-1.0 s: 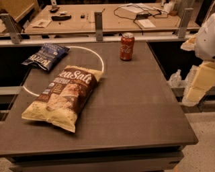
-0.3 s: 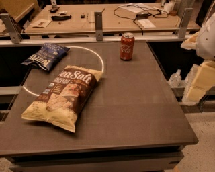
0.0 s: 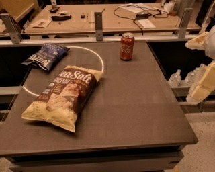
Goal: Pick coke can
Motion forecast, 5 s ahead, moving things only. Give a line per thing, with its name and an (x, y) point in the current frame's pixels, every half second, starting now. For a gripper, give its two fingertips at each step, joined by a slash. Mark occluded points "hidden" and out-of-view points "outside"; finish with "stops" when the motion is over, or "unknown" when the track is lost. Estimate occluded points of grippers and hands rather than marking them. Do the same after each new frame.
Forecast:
robot gripper: (190, 101)/(186, 45) (189, 100)/(186, 50) (181, 97)/(180, 56) (172, 93)/(176, 63) (164, 86)/(172, 62) (162, 77)/(173, 54) (158, 75)/(172, 54) (153, 71)/(170, 51) (148, 67)/(166, 45) (142, 65)/(159, 45) (136, 62)/(152, 44)

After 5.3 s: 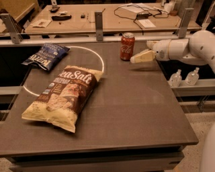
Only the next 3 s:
red coke can: (127, 47) (127, 47) (127, 47) (127, 46) (128, 46) (129, 43) (133, 38)
robot gripper: (132, 60)/(148, 43) (126, 59)/(141, 41) (121, 58)/(134, 40) (121, 55)/(132, 40) (120, 51)/(129, 41) (121, 47)/(129, 39) (124, 42)/(132, 33)

